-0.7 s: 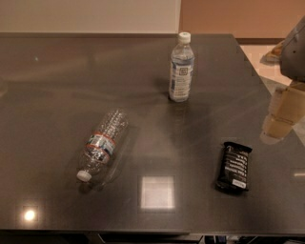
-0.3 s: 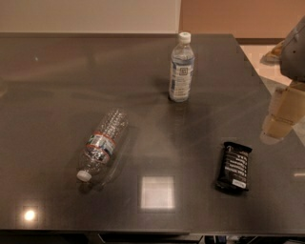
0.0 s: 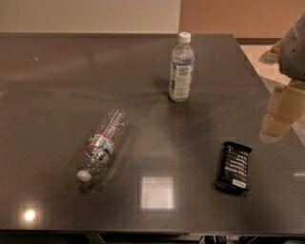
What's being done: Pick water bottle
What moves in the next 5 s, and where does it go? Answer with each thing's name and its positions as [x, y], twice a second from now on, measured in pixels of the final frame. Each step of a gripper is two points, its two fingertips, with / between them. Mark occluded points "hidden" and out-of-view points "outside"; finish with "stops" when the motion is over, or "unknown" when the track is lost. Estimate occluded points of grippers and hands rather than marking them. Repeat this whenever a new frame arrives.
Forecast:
clear water bottle with red-edged label: [103, 143] [103, 143] [103, 143] [103, 143] [103, 143] [103, 143] [103, 143] [104, 144] [105, 146] [107, 142] [106, 128]
robot gripper: [260, 60]/[267, 141] [228, 49]/[241, 125] [191, 45]/[213, 117] [153, 49]/[185, 117] [118, 64]/[162, 125] [97, 86]/[152, 136] [86, 106]/[148, 143] [86, 122]/[142, 146] [97, 134]/[128, 145] [102, 129]/[128, 139] [102, 114]/[127, 127]

